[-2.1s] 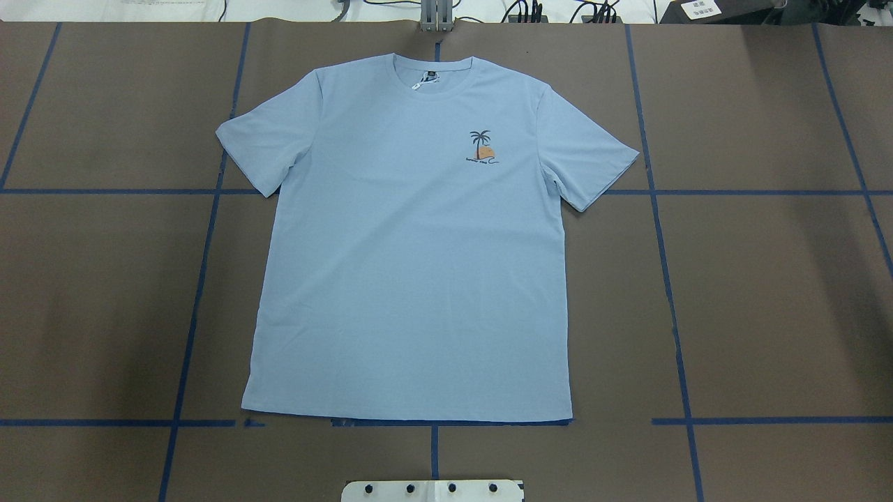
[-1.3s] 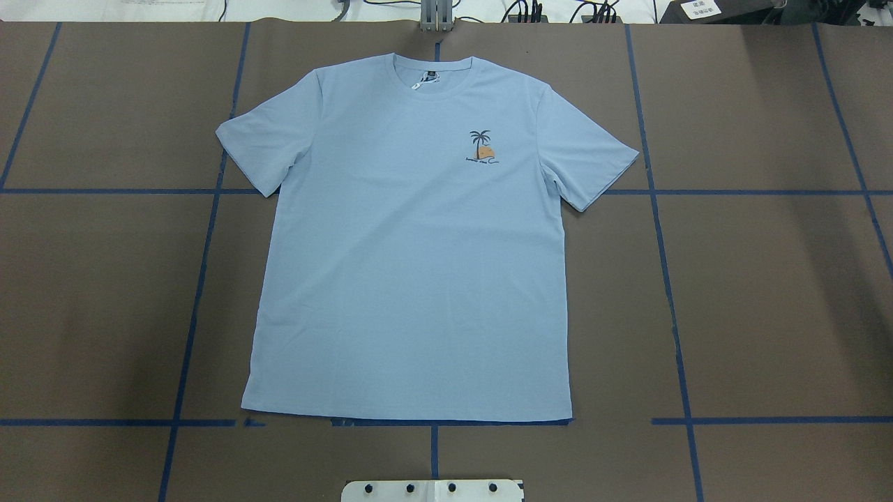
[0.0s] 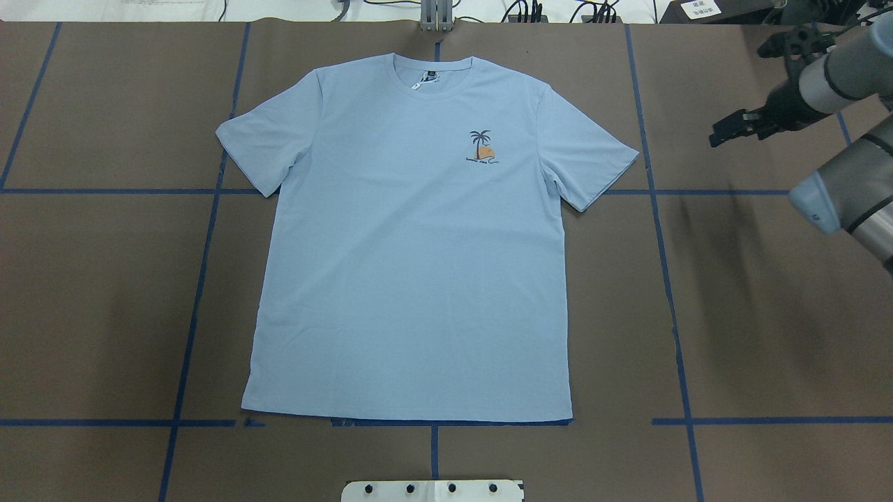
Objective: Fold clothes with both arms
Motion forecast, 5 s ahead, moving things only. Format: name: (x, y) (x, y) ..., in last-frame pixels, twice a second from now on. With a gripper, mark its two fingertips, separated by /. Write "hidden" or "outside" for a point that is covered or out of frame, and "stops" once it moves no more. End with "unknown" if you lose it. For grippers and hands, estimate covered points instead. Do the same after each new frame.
robot's right gripper: (705, 141)/(748, 135) (617, 116)/(660, 128) (602, 115)/(639, 136) (611, 136)/(642, 153) (615, 144)/(643, 159) (620, 147)/(645, 161) (627, 150)/(638, 156) (628, 148)/(628, 148) (597, 141)/(597, 141) (512, 134)/(512, 134) (456, 127)/(456, 127)

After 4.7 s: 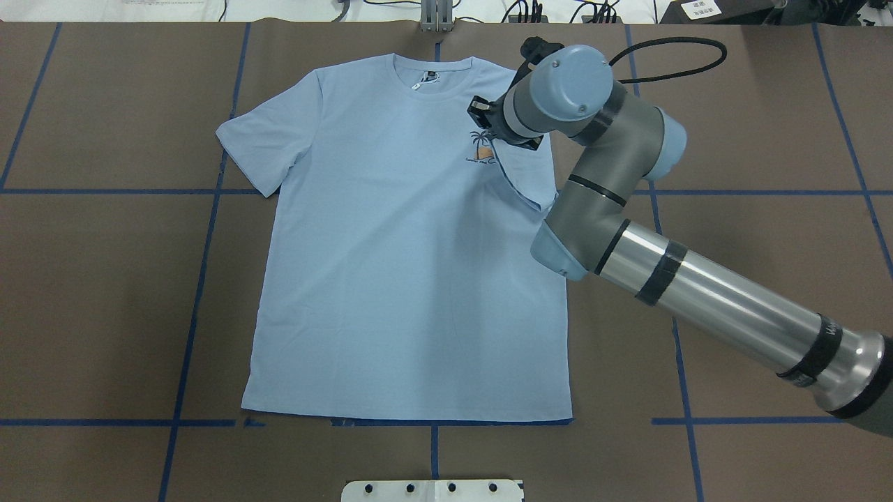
robot's left gripper: outside outside outside/(21, 119) (139, 122)/(184, 119) (183, 128)/(223, 127) (201, 132)/(235, 132) (224, 129)/(236, 129) (254, 120)/(254, 120) (322, 120)/(322, 119) (344, 110)/(345, 109) (331, 144)/(363, 132)
robot's right gripper: (489, 133)/(489, 133) (451, 126)/(451, 126) (444, 123)/(463, 134) (456, 127)/(502, 150) (532, 161)/(579, 176) (578, 167)/(626, 176) (587, 163)/(636, 171) (596, 162)/(644, 169) (611, 160)/(660, 165) (607, 159)/(657, 165) (565, 183)/(612, 202)

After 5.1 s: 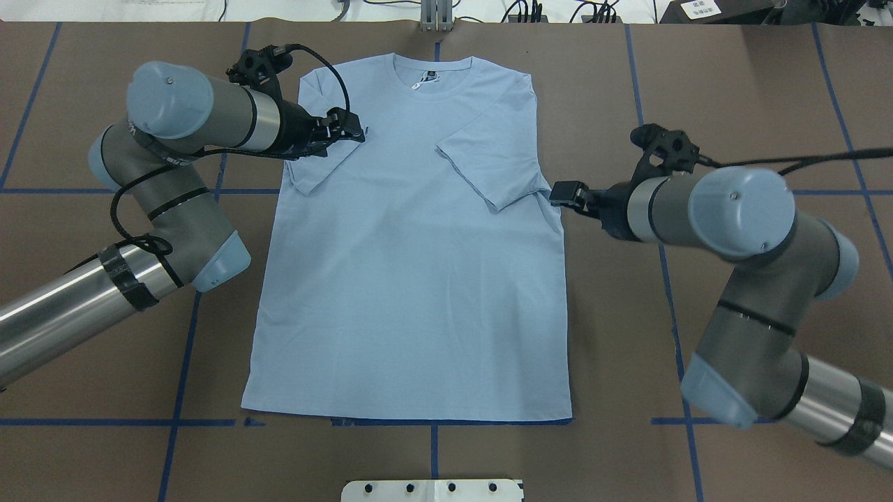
robot's left gripper: (328, 150)/(363, 136) (317, 162)/(352, 147) (316, 163)/(350, 148) (315, 164)/(349, 149) (317, 164)/(352, 149) (296, 226)/(338, 208) (231, 304)/(279, 289) (226, 367)/(273, 350) (233, 391)/(271, 379) (238, 401)/(271, 391) (251, 413)/(268, 408)
robot's right gripper: (553, 206)/(600, 226) (515, 356)/(564, 383) (538, 400)/(580, 426) (548, 401)/(576, 418) (566, 407)/(569, 409) (565, 408)/(566, 408) (560, 407)/(561, 407) stops

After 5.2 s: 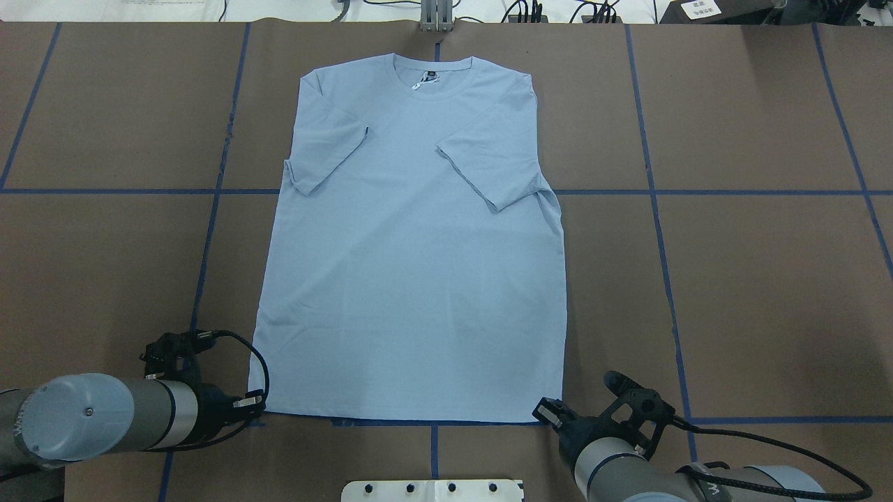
light blue t-shirt: (416, 245) (421, 267) (427, 288) (425, 265) (424, 235) (423, 202) (419, 184) stops
robot's left gripper: (258, 412)/(261, 411) (267, 417)/(268, 417) (292, 475)/(293, 475) (292, 421)/(293, 421) (280, 277)/(280, 277) (287, 176)/(287, 176) (272, 128)/(273, 128) (277, 119)/(277, 118) (276, 120)/(277, 120) (264, 124)/(286, 118) (266, 136)/(291, 130)
robot's right gripper: (556, 405)/(557, 406) (563, 405)/(564, 406) (599, 434)/(600, 435) (588, 378)/(589, 379) (562, 246)/(563, 246) (557, 142)/(558, 143) (548, 101)/(548, 102) (539, 105)/(540, 105) (538, 107)/(540, 108) (523, 100)/(554, 115) (538, 160)/(572, 185)

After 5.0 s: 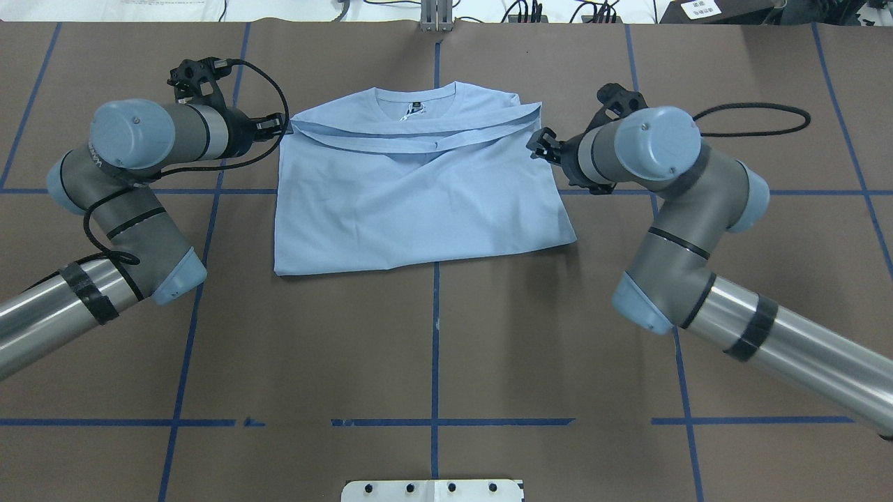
light blue t-shirt: (417, 180) (417, 180) (417, 180) (417, 180) (417, 180) (417, 181) (438, 221) (471, 285) (493, 326) stops
robot's left gripper: (266, 135)/(290, 128) (263, 145)/(289, 138) (259, 148)/(285, 140) (257, 148)/(283, 141) (255, 150)/(281, 143) (252, 154)/(278, 147) (264, 147)/(290, 140) (285, 164)/(316, 153) (297, 236)/(327, 219) (288, 306)/(319, 287) (303, 319)/(327, 304)
robot's right gripper: (536, 155)/(569, 178) (551, 205)/(585, 237) (556, 227)/(582, 251) (554, 231)/(578, 252) (558, 232)/(571, 243) (564, 231)/(565, 232) (574, 308)/(575, 309) (573, 471)/(574, 472) (563, 448)/(592, 464) (556, 302)/(603, 341) (550, 266)/(594, 305)

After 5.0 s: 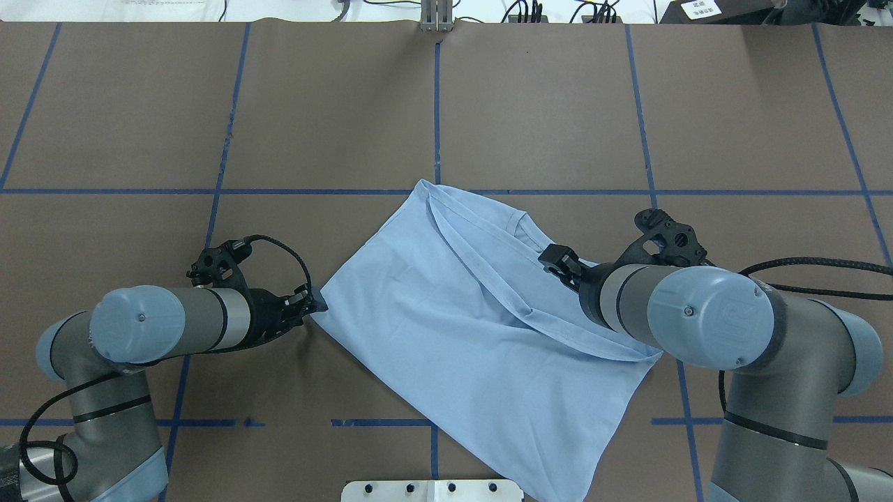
light blue t-shirt: (493, 326) (493, 326) (489, 322) (477, 305) (456, 276) (436, 247) (423, 227) stops
robot's left gripper: (302, 319)/(327, 304) (309, 317)/(324, 308) (316, 308)/(317, 308) (325, 215)/(325, 215) (340, 100)/(340, 100) (350, 83)/(357, 79) (317, 115)/(336, 105) (309, 123)/(328, 113) (303, 128)/(322, 118) stops
robot's right gripper: (550, 267)/(595, 306) (551, 262)/(595, 301) (551, 261)/(595, 300) (539, 257)/(582, 297) (525, 245)/(567, 285) (520, 246)/(563, 284) (474, 288)/(527, 300) (454, 321)/(491, 311) (459, 323)/(480, 315) (473, 313)/(473, 313) (503, 315)/(503, 315)

